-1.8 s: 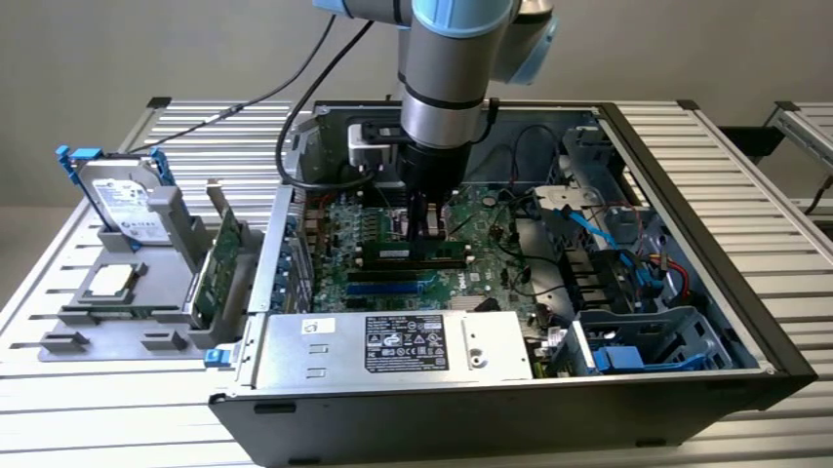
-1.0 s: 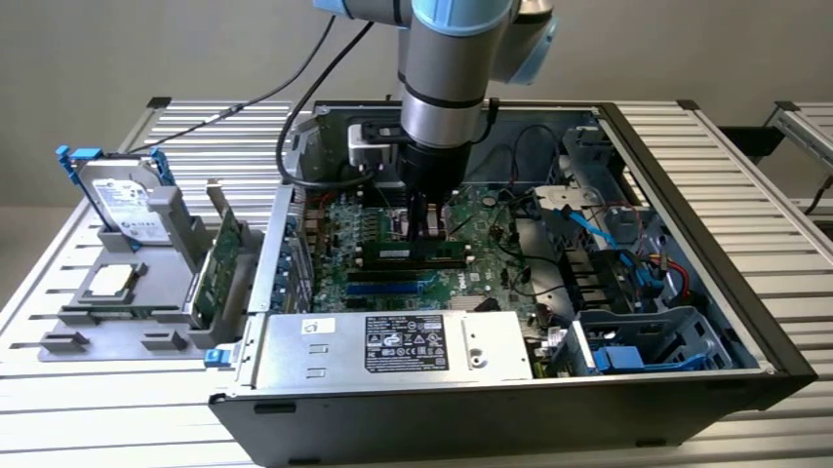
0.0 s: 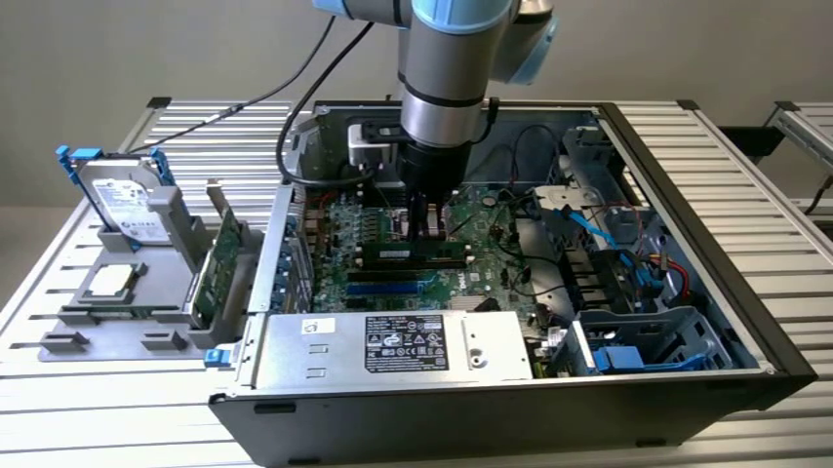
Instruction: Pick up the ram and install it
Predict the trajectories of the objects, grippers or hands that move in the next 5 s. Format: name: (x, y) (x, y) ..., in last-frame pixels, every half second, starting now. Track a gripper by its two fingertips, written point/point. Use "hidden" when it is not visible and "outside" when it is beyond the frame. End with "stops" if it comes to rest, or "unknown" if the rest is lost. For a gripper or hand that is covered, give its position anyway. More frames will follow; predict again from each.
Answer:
gripper: (414, 244)/(417, 261) (414, 244)/(417, 262) (414, 245)/(417, 262) (414, 246)/(417, 263) (414, 246)/(417, 262) (414, 241)/(417, 258) (414, 237)/(418, 254) (414, 229)/(419, 255) (413, 224)/(420, 257) (414, 230)/(419, 254) (415, 236)/(417, 249)

